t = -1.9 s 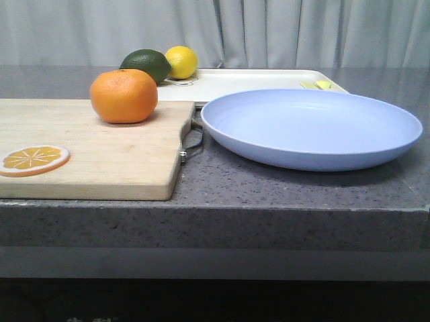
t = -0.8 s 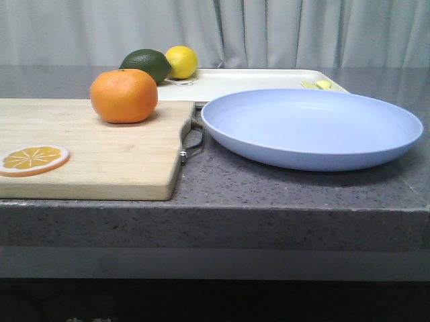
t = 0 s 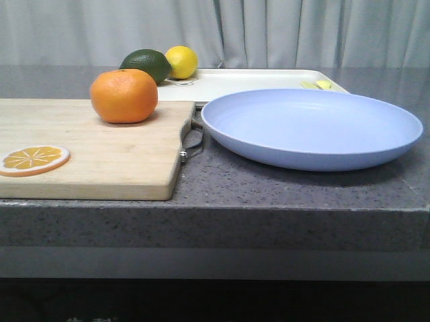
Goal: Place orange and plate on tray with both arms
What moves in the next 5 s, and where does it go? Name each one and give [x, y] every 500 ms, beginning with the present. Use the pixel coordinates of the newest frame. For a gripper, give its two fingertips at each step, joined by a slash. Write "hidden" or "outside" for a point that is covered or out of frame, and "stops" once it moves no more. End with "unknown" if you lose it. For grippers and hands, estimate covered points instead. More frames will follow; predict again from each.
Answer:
whole orange: [124, 96] [124, 96] [124, 96] [124, 96] [124, 96] [124, 96] [124, 96] [125, 97] [171, 101] [229, 105] [286, 110]
robot's left gripper: outside outside outside outside outside [67, 13]/[120, 14] [121, 77]/[166, 83] [124, 97]/[159, 104] [157, 53]/[193, 58] [264, 60]/[305, 66] [294, 107]/[337, 120]

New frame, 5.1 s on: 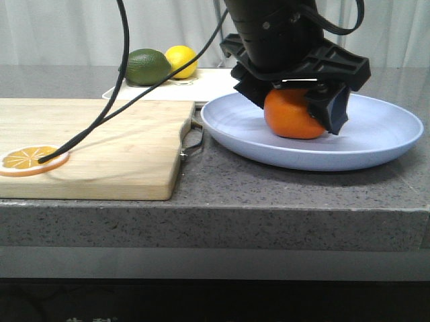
whole orange: [298, 111] [299, 110] [299, 110] [299, 110] [299, 110] [299, 110] [299, 110] [299, 110] [296, 109] [292, 112] [267, 75]
light blue plate: [312, 129] [312, 129] [312, 129] [312, 129] [312, 129] [312, 129] [312, 129] [312, 129] [308, 129] [304, 131] [276, 93]
robot's left gripper: [293, 106]/[338, 121] [291, 55]/[347, 65] outside outside outside stops
robot's right gripper: outside outside outside outside outside outside [421, 72]/outside [402, 103]/outside [400, 120]/[410, 125] [400, 120]/[404, 123] [393, 102]/[397, 104]

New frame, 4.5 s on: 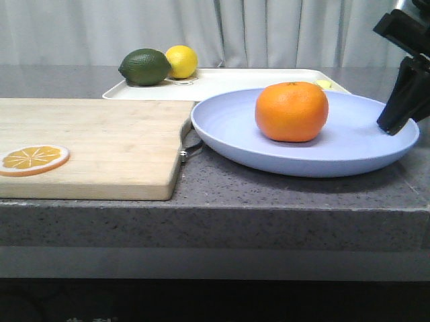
whole orange: [292, 112] [267, 75] [243, 37] [236, 44] [237, 66] [238, 69] stops
light blue plate: [304, 131] [276, 93] [248, 54] [239, 58] [241, 77] [242, 79] stops
robot's right gripper: [400, 120]/[404, 123] [393, 102]/[397, 104] [338, 36]/[341, 39] [314, 59]/[317, 61] [310, 81]/[313, 83] [307, 78]/[315, 84] [312, 55]/[330, 68] outside outside outside outside

